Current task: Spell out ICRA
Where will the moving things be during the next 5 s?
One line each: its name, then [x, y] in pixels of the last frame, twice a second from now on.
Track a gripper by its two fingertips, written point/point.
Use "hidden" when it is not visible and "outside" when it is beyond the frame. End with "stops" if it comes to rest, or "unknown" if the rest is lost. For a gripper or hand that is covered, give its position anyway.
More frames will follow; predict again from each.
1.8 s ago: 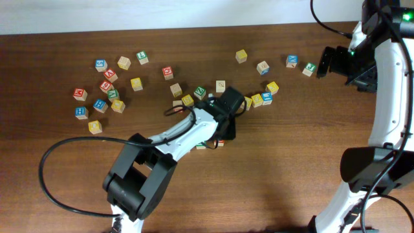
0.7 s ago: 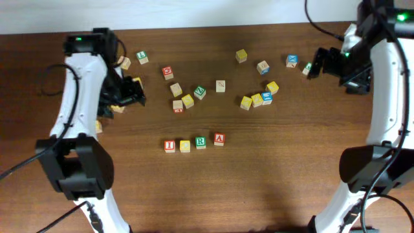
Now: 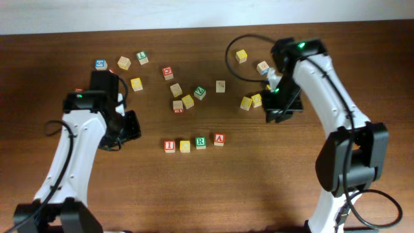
red letter I block: [169, 146] [169, 146] [170, 147] [173, 148] [179, 148] [180, 149] [180, 149] hidden hidden hidden [180, 144]
red letter A block: [219, 139] [219, 139] [218, 139] [213, 139] [213, 139] [210, 139] stops
robot's left gripper: [122, 139]/[137, 134] [149, 143]/[149, 143] [156, 148]/[156, 148] [166, 147]/[166, 147] [172, 148]/[172, 148] [173, 148]/[173, 148] [174, 148]/[174, 148] [164, 161]/[164, 161] [186, 167]/[186, 167] [186, 157]/[186, 157] [155, 140]/[155, 140]
robot's right gripper: [267, 121]/[272, 121] [235, 140]/[235, 140] [228, 141]/[228, 141] [220, 140]/[220, 140] [217, 147]/[218, 147] [222, 143]/[222, 143] [215, 138]/[215, 138] [225, 141]/[225, 141] [235, 130]/[235, 131] [236, 131]/[236, 131] [215, 133]/[215, 133]

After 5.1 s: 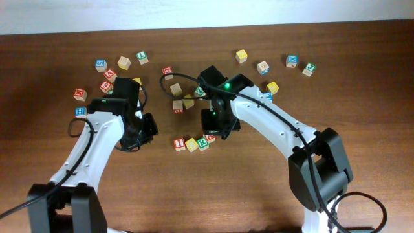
yellow letter C block: [191, 145] [191, 145] [191, 145] [192, 145] [195, 148] [195, 148] hidden hidden [186, 138] stops
green letter R block: [202, 144] [202, 144] [202, 144] [203, 144] [204, 144] hidden hidden hidden hidden [199, 133] [199, 133]
robot's left gripper: [150, 140]/[150, 140] [138, 145]/[138, 145] [171, 147]/[171, 147] [173, 144]/[173, 144] [174, 152]/[174, 152] [156, 145]/[156, 145] [148, 146]/[148, 146] [148, 146]/[148, 146] [160, 155]/[160, 155] [164, 157]/[164, 157] [184, 156]/[184, 156]
robot's right gripper: [213, 133]/[214, 133] [196, 142]/[196, 142] [228, 125]/[228, 125] [230, 128]/[230, 128] [234, 141]/[234, 141] [198, 157]/[198, 157] [200, 156]/[201, 156] [197, 148]/[197, 148] [195, 146]/[195, 146] [208, 128]/[208, 128] [241, 115]/[242, 115]

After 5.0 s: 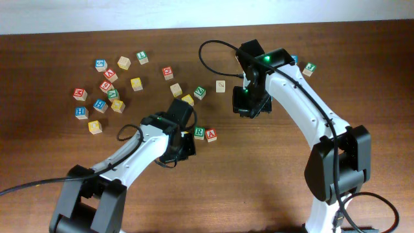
robot's left gripper: [184, 156]/[184, 156] [177, 154]/[177, 154] [175, 145]/[175, 145] [151, 128]/[151, 128] [166, 131]/[166, 131] [166, 135]/[166, 135] [168, 138]/[168, 138] [169, 149]/[169, 149] [186, 154]/[186, 154] [188, 148]/[188, 148] [187, 134]/[187, 134]
robot's right gripper: [241, 115]/[242, 115] [242, 115]/[242, 115] [243, 116]/[244, 116] [242, 120]/[242, 120] [233, 127]/[233, 127] [227, 131]/[227, 131] [226, 134]/[226, 134] [223, 135]/[224, 135] stops

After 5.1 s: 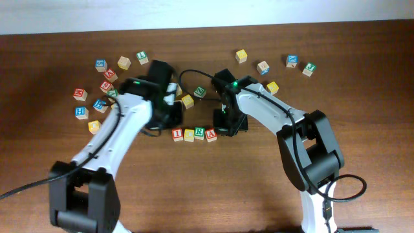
robot's left gripper: [174, 125]/[174, 125] [165, 138]/[165, 138] [175, 137]/[175, 137] [172, 138]/[172, 138] [146, 139]/[146, 139] [146, 139]/[146, 139] [146, 139]/[146, 139] [146, 139]/[146, 139] [146, 139]/[146, 139] [149, 137]/[149, 137] [168, 137]/[168, 137]
robot's right gripper: [223, 134]/[223, 134] [223, 135]/[223, 135] [217, 136]/[217, 136] [236, 124]/[237, 124] [197, 104]/[197, 104] [196, 118]/[196, 118] [197, 122]/[198, 122] [198, 124]/[198, 124] [197, 126]/[197, 126] [229, 110]/[232, 110] [218, 133]/[219, 133]

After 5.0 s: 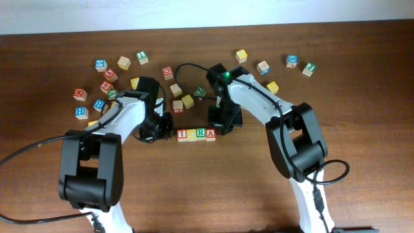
robot's left gripper: [168, 137]/[168, 137] [174, 137]/[174, 137] [147, 137]/[147, 137] [146, 139]/[146, 139] [146, 139]/[146, 139] [146, 139]/[146, 139] [159, 140]/[159, 140] [172, 138]/[172, 138] [173, 137]/[173, 137] [173, 139]/[173, 139] [162, 132]/[162, 132]
robot's right gripper: [218, 133]/[219, 133] [217, 135]/[217, 135] [222, 148]/[222, 148] [209, 145]/[209, 145] [209, 145]/[209, 145] [210, 147]/[210, 147] [234, 123]/[234, 123] [216, 133]/[216, 133] [214, 135]/[214, 135] [215, 137]/[215, 137] [223, 132]/[225, 132]

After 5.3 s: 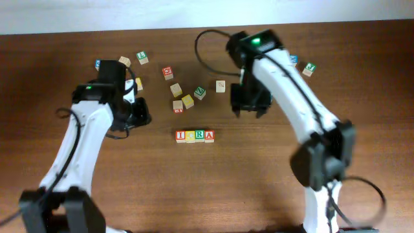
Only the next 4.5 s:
robot's left gripper: [138, 124]/[148, 121] [112, 132]/[147, 123] [112, 137]/[145, 128] [126, 129]/[133, 127] [125, 129]/[132, 127] [125, 129]/[132, 127] [125, 129]/[132, 127] [125, 129]/[133, 127] [125, 130]/[133, 127] [131, 128]/[131, 128]
robot's right gripper: [237, 115]/[253, 116] [236, 136]/[274, 132] [251, 158]/[289, 152] [213, 148]/[216, 148] [209, 152]/[209, 152] [208, 149]/[208, 149] [208, 149]/[208, 149] [207, 147]/[208, 147] [207, 147]/[207, 147] [210, 157]/[210, 157]

